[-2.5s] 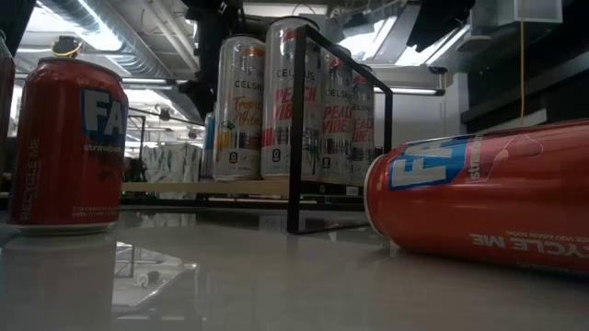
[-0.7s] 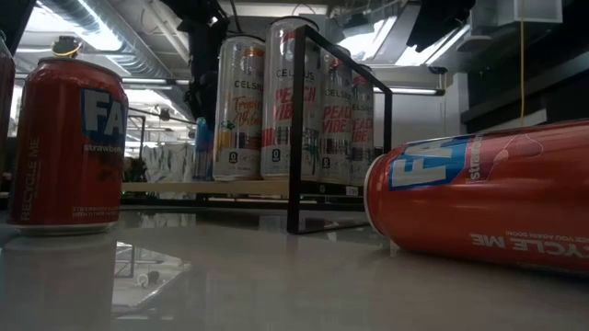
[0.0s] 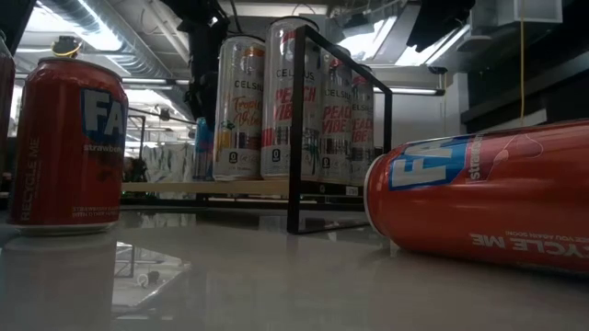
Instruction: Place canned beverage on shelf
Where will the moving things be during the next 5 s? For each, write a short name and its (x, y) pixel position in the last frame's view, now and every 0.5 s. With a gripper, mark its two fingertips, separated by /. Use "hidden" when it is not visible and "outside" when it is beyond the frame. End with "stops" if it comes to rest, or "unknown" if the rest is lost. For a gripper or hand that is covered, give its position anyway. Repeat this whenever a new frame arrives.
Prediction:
robot's left gripper: (202, 134)/(210, 131) (200, 134)/(207, 131) (199, 134)/(207, 131) (199, 134)/(209, 131) (202, 134)/(212, 131) (216, 134)/(228, 131) (242, 126)/(257, 124) (275, 110)/(289, 104) (285, 105)/(299, 99) stops
robot's right gripper: (409, 46)/(417, 51) (409, 45)/(417, 51) (409, 46)/(417, 51) (409, 45)/(417, 51) (409, 45)/(417, 51) (409, 46)/(417, 51) (409, 45)/(417, 51) (439, 32)/(435, 59) (541, 79)/(514, 111) (567, 153)/(533, 173) (562, 187)/(523, 199)

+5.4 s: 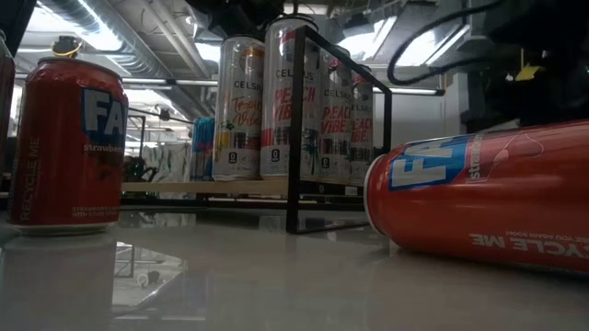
slim blue Red Bull can: hidden hidden hidden hidden (456, 46) (414, 5) hidden hidden hidden hidden hidden
robot's left gripper: (287, 104)/(301, 98) (287, 104)/(301, 98) (287, 104)/(301, 97) (294, 99)/(308, 92) (300, 63)/(311, 52) outside outside outside outside outside outside
robot's right gripper: (567, 207)/(527, 216) (577, 238)/(537, 238) (569, 233)/(541, 233) (549, 148)/(520, 161) (488, 45)/(468, 73) outside/(402, 24) outside outside outside stops

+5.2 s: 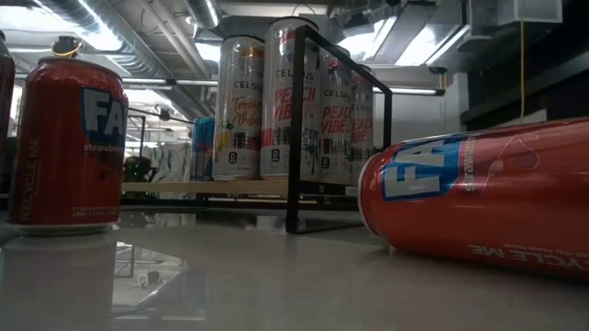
slim blue Red Bull can: hidden hidden hidden hidden hidden (198, 52) (191, 87) (185, 124) (185, 138) stops
robot's left gripper: outside outside outside outside outside (217, 20)/(224, 10) (196, 73)/(205, 67) (188, 119)/(195, 117) (192, 121)/(200, 120) (193, 121)/(203, 119) (195, 120)/(206, 118)

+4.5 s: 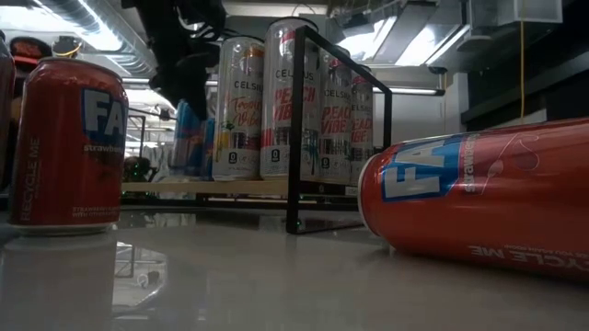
robot's left gripper: (193, 121)/(203, 119) (195, 120)/(206, 118) (192, 120)/(203, 118) (189, 119)/(198, 118) (188, 121)/(198, 120) (182, 122)/(193, 121) (182, 122)/(193, 121) (184, 122)/(196, 121) (183, 121)/(197, 120) (183, 121)/(197, 120) (184, 105)/(200, 99)

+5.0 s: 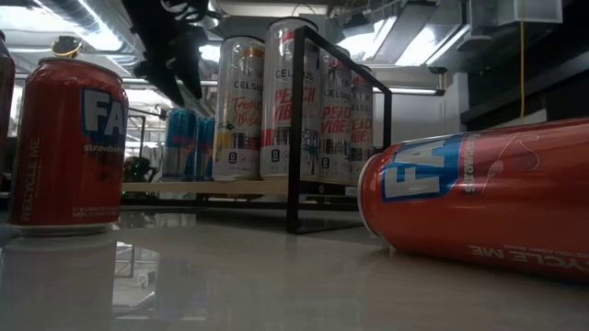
robot's left gripper: (184, 105)/(200, 99) (180, 105)/(201, 94) (163, 109)/(186, 102) (170, 109)/(192, 104) (173, 120)/(195, 118) (176, 121)/(192, 120) (176, 121)/(190, 121) (177, 119)/(189, 116) (178, 118)/(189, 117) (185, 117)/(195, 115) (185, 117)/(194, 115)

